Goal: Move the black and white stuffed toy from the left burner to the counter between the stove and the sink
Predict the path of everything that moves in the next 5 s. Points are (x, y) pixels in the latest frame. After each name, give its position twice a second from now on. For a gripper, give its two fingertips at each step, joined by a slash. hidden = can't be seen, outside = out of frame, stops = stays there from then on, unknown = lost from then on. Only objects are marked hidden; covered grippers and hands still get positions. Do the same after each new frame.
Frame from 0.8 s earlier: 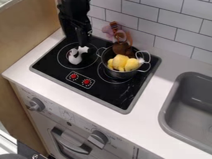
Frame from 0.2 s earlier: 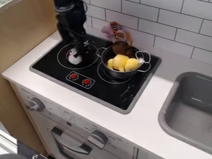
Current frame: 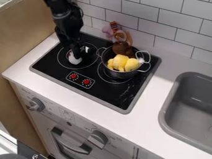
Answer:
black and white stuffed toy: (79, 54) (79, 54) (78, 52) (75, 48) (66, 39) (83, 44) (109, 60) (139, 77) (147, 85) (146, 93) (140, 95)
black robot gripper: (65, 49)/(78, 59) (65, 54)/(79, 63) (65, 56)/(79, 64) (65, 52)/(75, 59) (56, 45)/(65, 50) (71, 51)/(85, 57) (97, 68)/(113, 74) (126, 86)/(143, 92) (136, 94)/(151, 100) (130, 98)/(151, 105) (117, 93)/(143, 102)

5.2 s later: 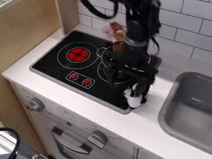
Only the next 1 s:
black and white stuffed toy: (136, 93) (142, 97) (147, 100)
black robot gripper: (111, 86)/(136, 97) (82, 59)/(103, 69) (54, 33)/(70, 40)

